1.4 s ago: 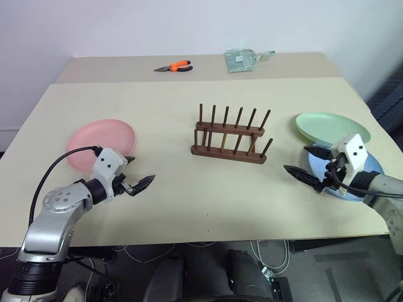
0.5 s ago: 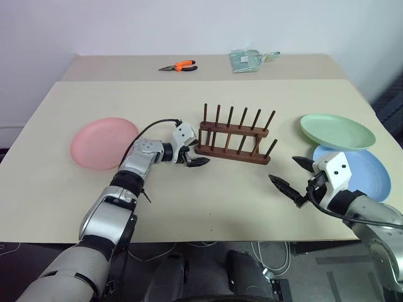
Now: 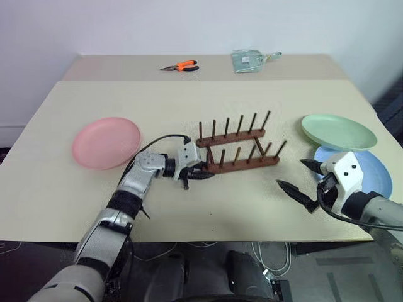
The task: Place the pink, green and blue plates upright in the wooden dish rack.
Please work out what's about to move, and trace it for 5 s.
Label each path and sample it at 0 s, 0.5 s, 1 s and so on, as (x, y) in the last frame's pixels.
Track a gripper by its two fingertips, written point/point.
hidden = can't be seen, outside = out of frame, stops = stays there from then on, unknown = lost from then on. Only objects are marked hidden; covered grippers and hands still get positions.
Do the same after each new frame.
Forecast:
pink plate: (103, 144) (103, 144) (103, 144) (103, 144) (103, 144) (103, 144) (169, 106) (215, 73) (267, 61) (281, 89) (285, 118)
left gripper: (215, 174)/(209, 164) (216, 173)/(209, 162) (217, 171)/(209, 161) (208, 170)/(196, 158) (92, 133)/(71, 131) (88, 160)/(79, 161) (142, 107)/(137, 109) (183, 64)/(179, 65) (147, 87)/(122, 85) (190, 181)/(177, 165) (210, 184)/(198, 164)
right gripper: (276, 180)/(300, 160) (273, 174)/(289, 160) (269, 169)/(279, 160) (256, 174)/(264, 164) (238, 178)/(251, 159) (236, 176)/(248, 155) (225, 137)/(234, 131) (214, 112)/(217, 117) (261, 91)/(272, 87) (277, 99)/(290, 98) (305, 87)/(327, 81)

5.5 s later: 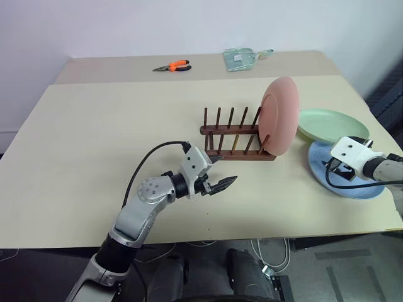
green plate: (332, 127) (346, 111) (295, 56) (264, 64) (260, 94) (254, 118) (251, 117) stops
blue plate: (348, 168) (348, 168) (352, 171) (354, 172) (354, 172) (353, 171) (350, 169) (348, 147) (279, 41) (222, 54) (220, 88)
left gripper: (237, 176)/(224, 157) (232, 174)/(218, 152) (207, 166)/(193, 148) (194, 164)/(180, 147) (193, 163)/(179, 146) (196, 165)/(183, 148) (207, 169)/(195, 150) (208, 170)/(196, 152) (199, 165)/(186, 148) (190, 161)/(176, 145) (187, 160)/(173, 143)
right gripper: (337, 142)/(346, 137) (342, 138)/(346, 136) (294, 77)/(307, 75) (262, 81)/(274, 79) (259, 101)/(270, 98) (272, 109)/(287, 99) (295, 174)/(317, 160) (321, 154)/(332, 150) (283, 29)/(293, 29) (228, 14)/(242, 11) (233, 32)/(249, 26)

